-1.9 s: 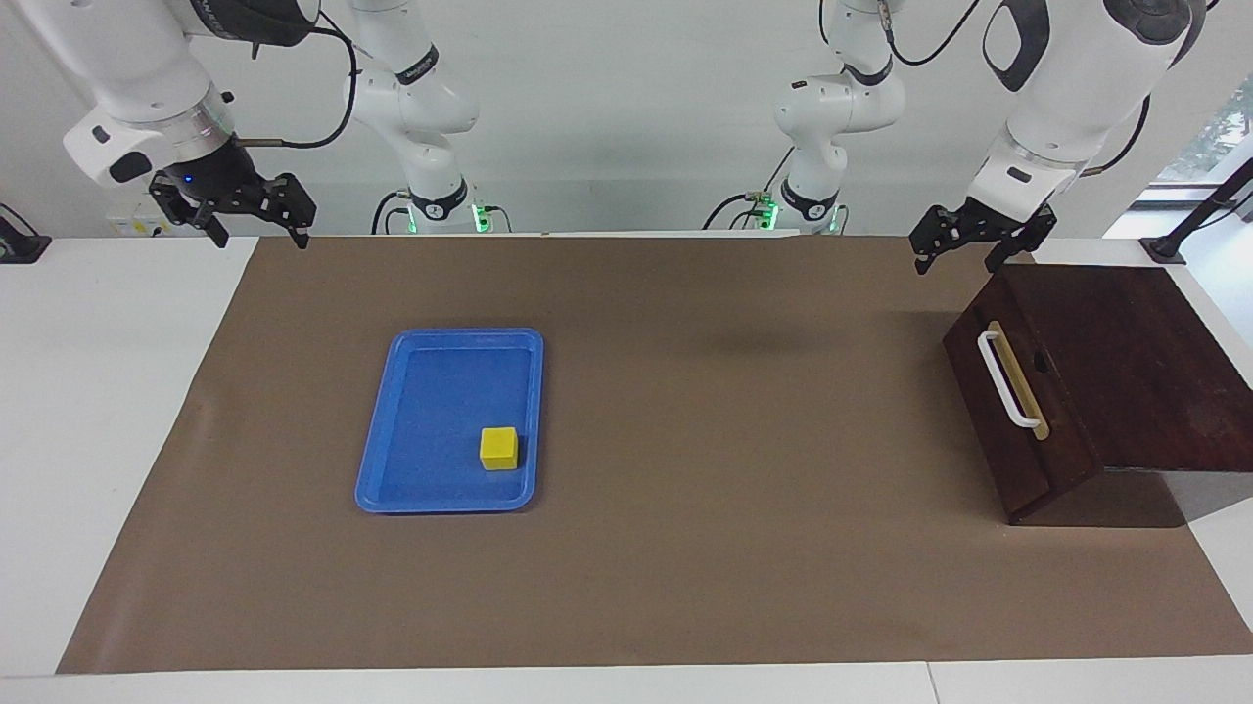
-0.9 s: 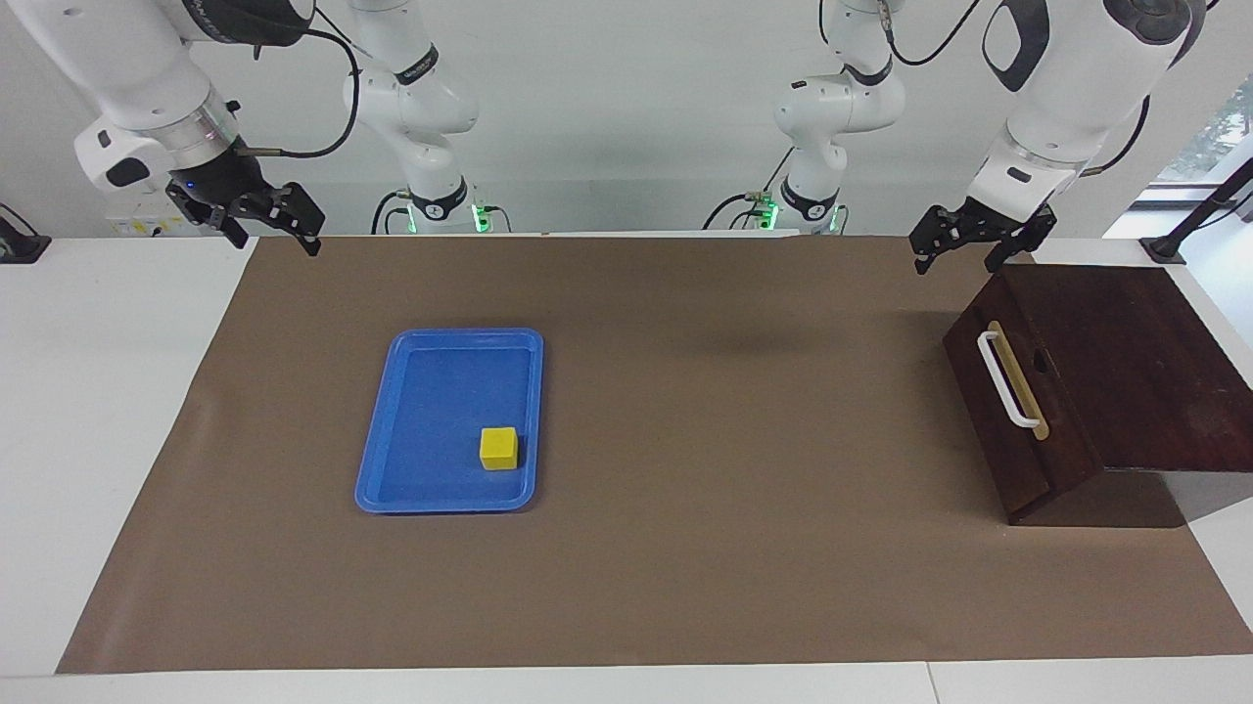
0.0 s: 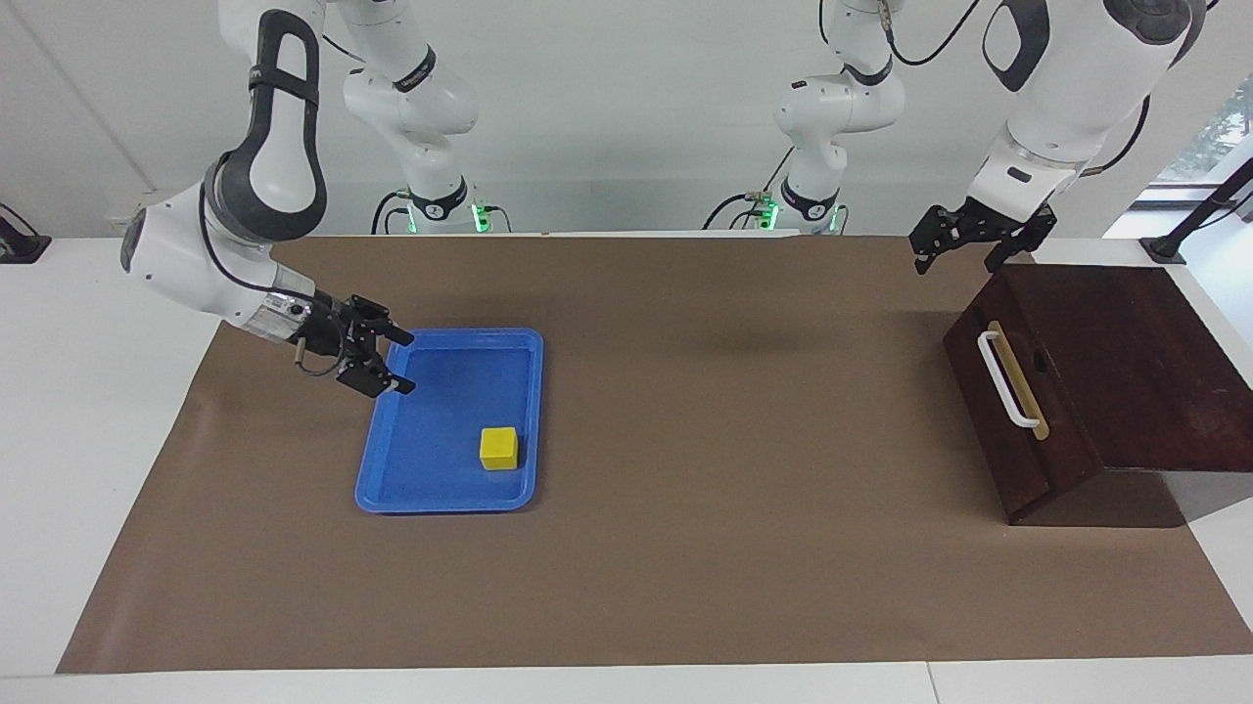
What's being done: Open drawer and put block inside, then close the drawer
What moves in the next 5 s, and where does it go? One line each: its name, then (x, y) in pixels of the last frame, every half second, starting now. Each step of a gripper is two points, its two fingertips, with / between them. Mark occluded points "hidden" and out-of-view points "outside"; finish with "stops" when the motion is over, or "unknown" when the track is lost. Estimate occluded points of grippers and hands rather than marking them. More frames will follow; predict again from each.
yellow block: (499, 448) (499, 448) (499, 448) (499, 448) (499, 448) (499, 448) (499, 448) (505, 457) (508, 459) (509, 417) (514, 356)
wooden drawer with white handle: (1057, 383) (1057, 383) (1057, 383) (1057, 383) (1057, 383) (1057, 383) (1057, 383) (1057, 383) (1057, 383) (1055, 383) (1032, 383)
robot's left gripper: (923, 269)/(988, 267) (923, 269)/(988, 267) (923, 269)/(988, 267) (923, 269)/(988, 267) (923, 269)/(988, 267) (936, 275)/(1003, 271) (963, 345)/(1034, 336) (959, 391)/(1026, 385) (958, 395)/(1024, 389) (946, 394)/(1011, 390) (908, 395)/(971, 395)
robot's right gripper: (411, 344)/(412, 388) (442, 379)/(438, 427) (468, 403)/(465, 451) (482, 418)/(479, 467) (484, 424)/(481, 473) (492, 428)/(490, 476) (492, 431)/(490, 477) (504, 445)/(501, 475) (504, 448)/(500, 478) (504, 418)/(499, 450) (505, 329)/(502, 362)

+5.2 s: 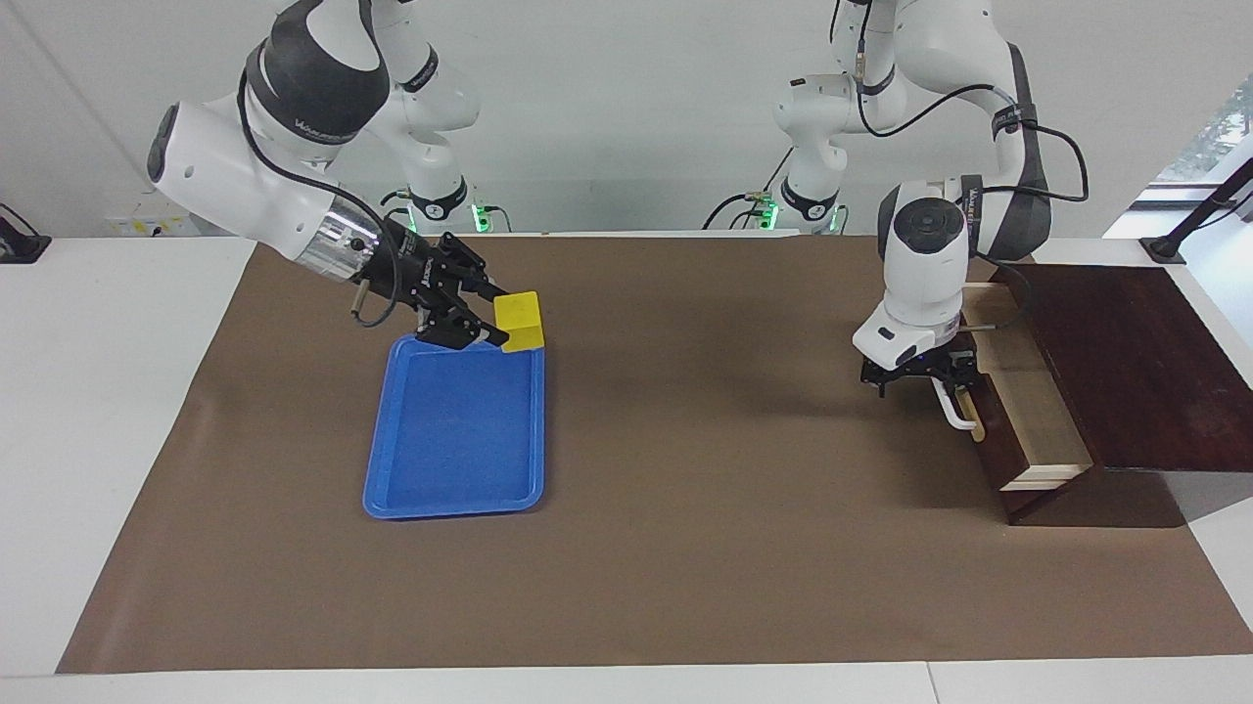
yellow block: (519, 321) (525, 317) (529, 315) (543, 313) (607, 312) (683, 328) stops
robot's left gripper: (886, 394)/(949, 396) (866, 393)/(928, 396) (855, 373)/(920, 375) (824, 320)/(884, 306) (760, 309)/(775, 265) (761, 326)/(744, 275) (730, 355)/(715, 302) (726, 347)/(712, 295) (716, 338)/(703, 285) (710, 344)/(697, 292) (705, 342)/(697, 312)
robot's right gripper: (508, 305)/(505, 339) (519, 298)/(517, 331) (518, 298)/(517, 331) (521, 297)/(519, 331) (617, 282)/(618, 315) (673, 313)/(673, 343) (684, 308)/(686, 337) stops

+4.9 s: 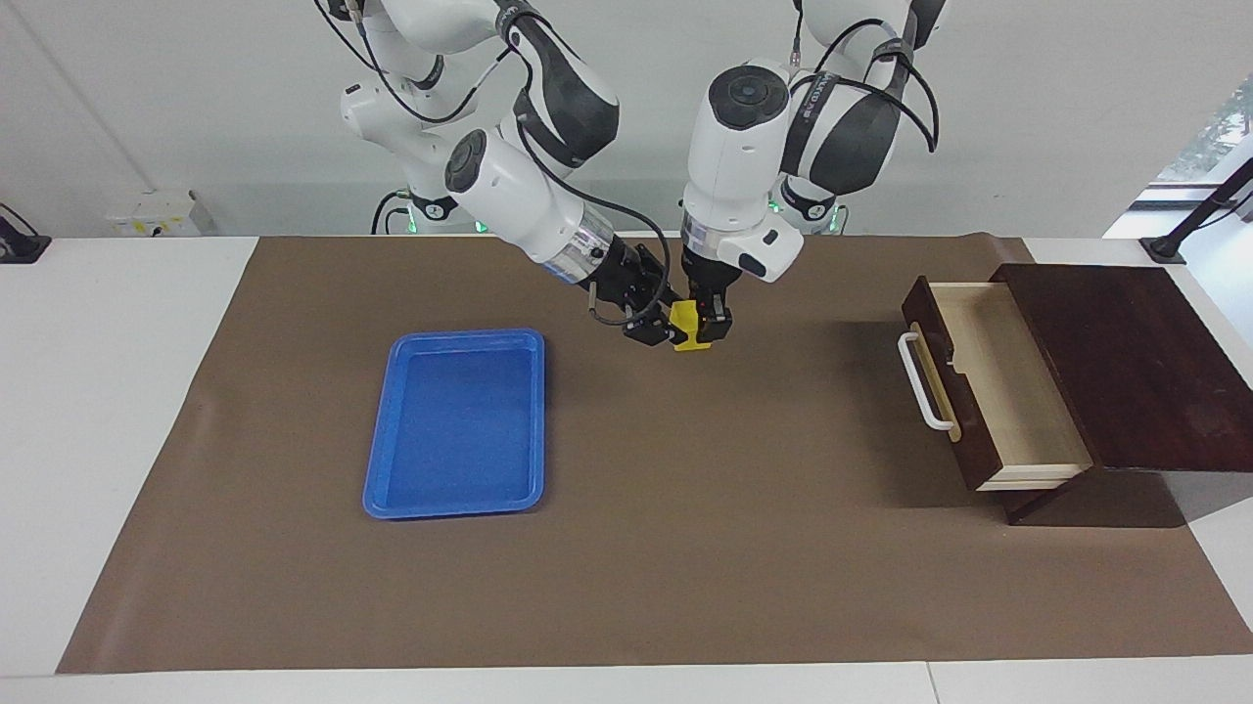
yellow block: (691, 325) (691, 327) (709, 331) (793, 350) (921, 365) (1005, 374) (1006, 383) (990, 382) stops
robot's left gripper: (705, 342)/(696, 308) (704, 342)/(696, 312) (725, 349)/(718, 319) (861, 378)/(854, 346) (997, 377)/(991, 345) (1042, 388)/(1032, 358) (1019, 399)/(1007, 370) (1002, 399)/(990, 370) (995, 399)/(979, 362) (983, 382)/(962, 330) (908, 383)/(899, 332)
robot's right gripper: (682, 309)/(683, 338) (681, 309)/(682, 339) (654, 301)/(650, 354) (476, 303)/(462, 359) (356, 288)/(374, 325) (265, 241)/(328, 250) (254, 202)/(327, 201) (245, 232)/(317, 233) stops

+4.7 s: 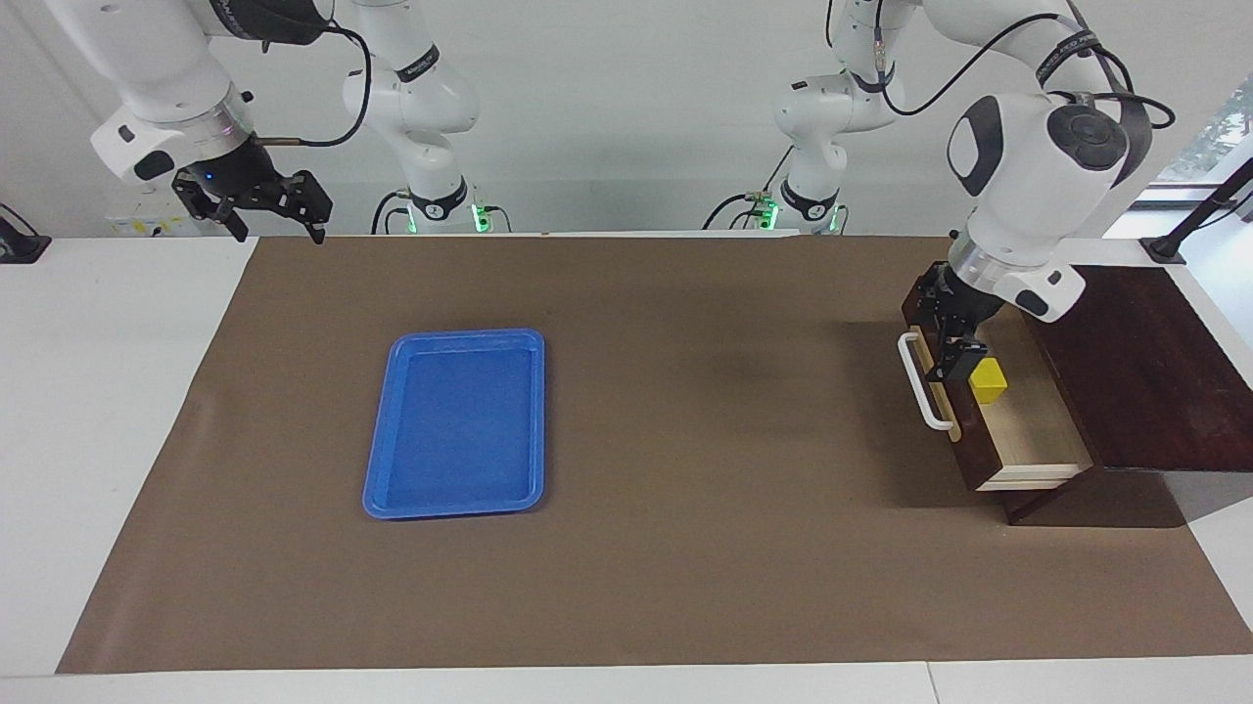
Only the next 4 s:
yellow block: (985, 379) (985, 379) (993, 378) (1006, 378) (1040, 381) hidden hidden hidden hidden
wooden drawer with white handle: (995, 383) (995, 383) (1001, 382) (1011, 381) (1046, 382) (1057, 383) stops
robot's left gripper: (936, 378)/(920, 326) (916, 386)/(908, 337) (941, 392)/(930, 343) (984, 394)/(971, 345) (1030, 389)/(1016, 341) (1025, 387)/(1013, 339) (978, 352)/(987, 307) (955, 311)/(992, 279) (949, 269)/(1009, 259)

